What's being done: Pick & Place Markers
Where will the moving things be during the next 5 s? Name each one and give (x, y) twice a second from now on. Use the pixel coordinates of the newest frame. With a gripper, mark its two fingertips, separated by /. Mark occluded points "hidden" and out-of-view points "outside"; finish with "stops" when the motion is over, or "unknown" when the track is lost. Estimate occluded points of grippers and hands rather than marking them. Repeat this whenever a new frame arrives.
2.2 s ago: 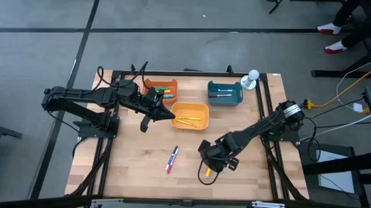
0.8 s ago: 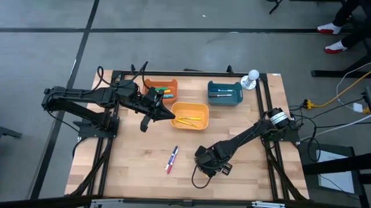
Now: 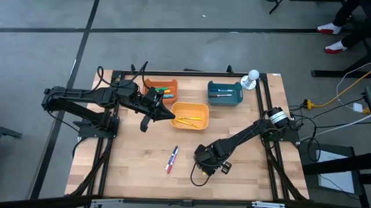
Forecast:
yellow marker: (210, 167) hidden hidden hidden (210, 148) (207, 136) (201, 117) (195, 99) (191, 94) (187, 94) (183, 95)
robot's left gripper: (175, 117)/(175, 117) (175, 117)/(175, 117) (175, 117)/(175, 117) (175, 116)/(175, 116) (175, 116)/(175, 116) (175, 114)/(175, 114) (178, 100)/(178, 104) (178, 93)/(177, 102) (176, 88)/(175, 99) (176, 88)/(175, 99) (179, 89)/(179, 99)
robot's right gripper: (212, 164)/(210, 163) (211, 163)/(209, 162) (211, 163)/(209, 161) (213, 161)/(211, 159) (214, 149)/(213, 147) (212, 138)/(211, 135) (202, 121)/(202, 118) (195, 102)/(196, 99) (192, 97)/(193, 93) (182, 98)/(183, 95) (178, 101)/(178, 97)

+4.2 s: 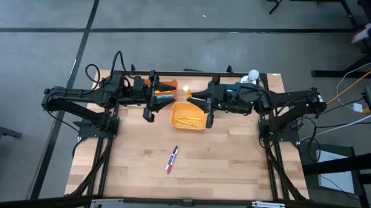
yellow marker: (188, 94) (185, 94) (182, 95) (179, 96) (179, 96) (179, 96) (177, 93) (175, 89) (173, 85) (167, 76) (162, 68)
robot's left gripper: (176, 88)/(175, 99) (176, 88)/(175, 99) (181, 89)/(180, 100) (181, 90)/(181, 98) (181, 93)/(181, 96) (182, 94)/(181, 97) (182, 94)/(182, 97) (180, 93)/(180, 96) (176, 84)/(176, 87) (167, 67)/(168, 69) (165, 65)/(166, 67)
robot's right gripper: (188, 98)/(188, 95) (180, 99)/(180, 96) (178, 101)/(178, 97) (178, 101)/(178, 98) (178, 101)/(178, 98) (177, 103)/(179, 96) (180, 103)/(182, 94) (192, 102)/(193, 98) (201, 101)/(201, 100) stops

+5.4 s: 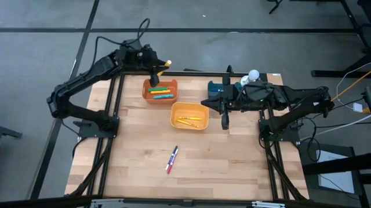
yellow marker: (164, 68) (163, 74) (162, 80) (161, 85) (161, 89) (161, 92) stops
robot's left gripper: (167, 65)/(168, 67) (167, 72)/(168, 74) (167, 79)/(167, 81) (167, 84)/(167, 86) (165, 89)/(166, 91) (166, 92)/(166, 94) (166, 93)/(166, 95) (166, 93)/(166, 96) (165, 92)/(166, 97) (164, 93)/(164, 95) (162, 94)/(162, 94)

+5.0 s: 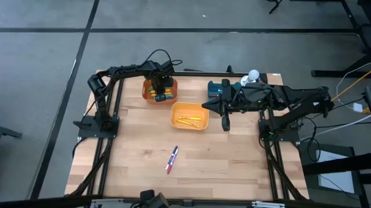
robot's left gripper: (162, 94)/(162, 94) (161, 89)/(161, 89) (164, 92)/(164, 92) (167, 105)/(167, 106) (169, 115)/(169, 115) (174, 118)/(174, 118) (172, 132)/(172, 132) (167, 143)/(167, 144) (169, 151)/(169, 151) (170, 149)/(170, 149) (169, 152)/(169, 152)
robot's right gripper: (203, 106)/(203, 106) (203, 107)/(203, 107) (204, 110)/(204, 110) (212, 109)/(212, 109) (224, 106)/(224, 106) (230, 109)/(230, 109) (236, 110)/(236, 110) stops

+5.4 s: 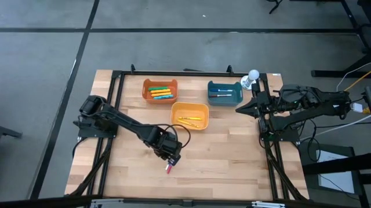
robot's left gripper: (166, 156)/(166, 156) (167, 155)/(168, 156) (167, 154)/(170, 156) (167, 152)/(170, 154) (170, 152)/(173, 154) (171, 153)/(174, 155) (171, 152)/(174, 154) (170, 153)/(173, 155) (176, 155)/(178, 156) (174, 154)/(176, 156) (172, 153)/(175, 154)

